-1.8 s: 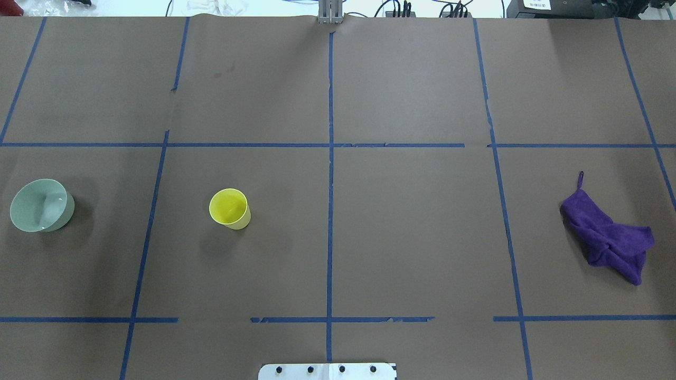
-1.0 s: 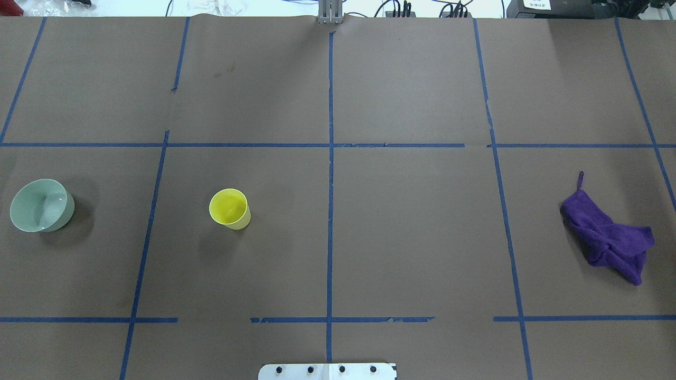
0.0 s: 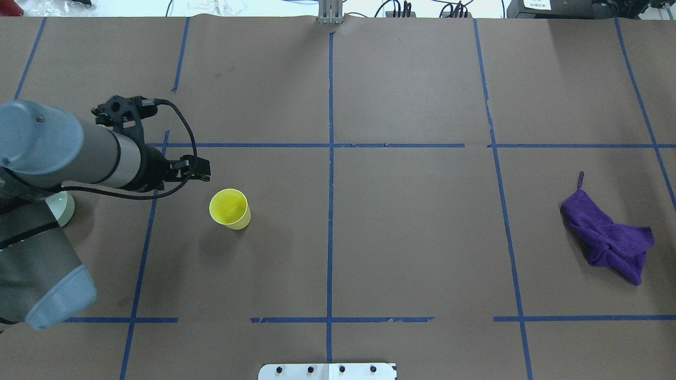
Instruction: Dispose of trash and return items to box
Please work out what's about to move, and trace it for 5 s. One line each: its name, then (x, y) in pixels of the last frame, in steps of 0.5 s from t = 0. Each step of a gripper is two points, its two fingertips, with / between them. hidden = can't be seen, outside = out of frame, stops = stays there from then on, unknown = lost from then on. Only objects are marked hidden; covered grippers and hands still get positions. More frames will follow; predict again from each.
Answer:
yellow cup: (230, 209) (230, 209) (226, 200) (222, 190) (217, 180) (183, 133) (137, 90) (119, 78) (114, 79) (103, 83) hidden
robot's left gripper: (159, 180)/(201, 172) (188, 206)/(227, 198) (194, 214)/(230, 208) (215, 214)/(221, 214) (204, 190)/(206, 190) (172, 140)/(174, 140) (121, 96)/(123, 95) (99, 81)/(101, 81) (97, 82)/(99, 82) (83, 85)/(85, 85) outside
robot's right gripper: outside outside outside outside (669, 147)/outside (615, 186)/(655, 191) (598, 217)/(638, 221) (583, 236)/(623, 237) (583, 248)/(622, 248) (594, 253)/(601, 253) (601, 245)/(604, 245)

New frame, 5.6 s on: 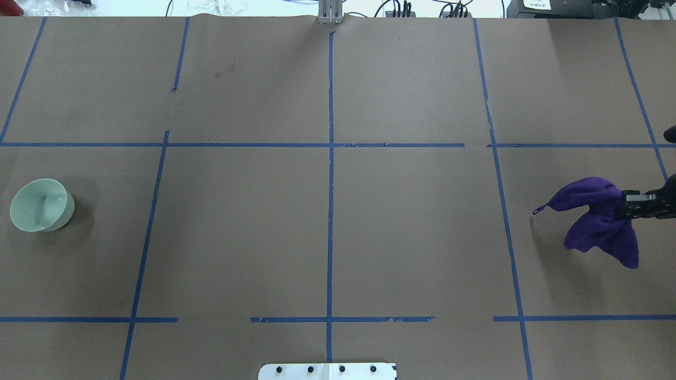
purple cloth: (598, 217) (615, 198) (642, 183) (657, 174) (666, 165) (668, 159) (668, 158) (668, 157) hidden hidden hidden
robot's right gripper: (616, 215)/(620, 215) (638, 189)/(642, 190) (671, 174)/(675, 175) outside outside outside outside outside outside outside outside

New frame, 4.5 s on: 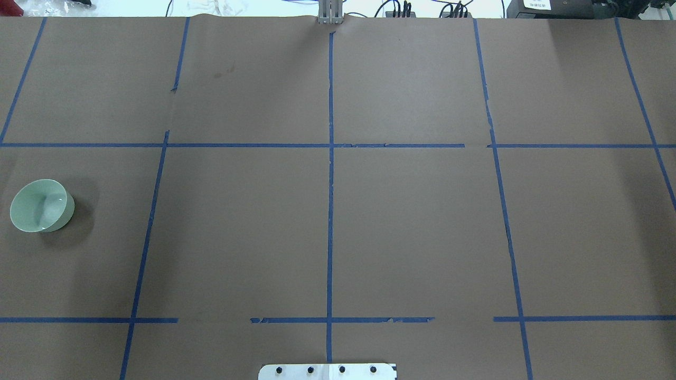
pale green bowl: (42, 206) (42, 206) (42, 206) (42, 206) (42, 206) (45, 206) (42, 220) (21, 218) hidden hidden hidden
robot's left gripper: outside outside outside/(22, 183) outside/(32, 195) (5, 201)/(37, 202) (17, 210)/(39, 211) (25, 223)/(26, 224) outside outside outside outside

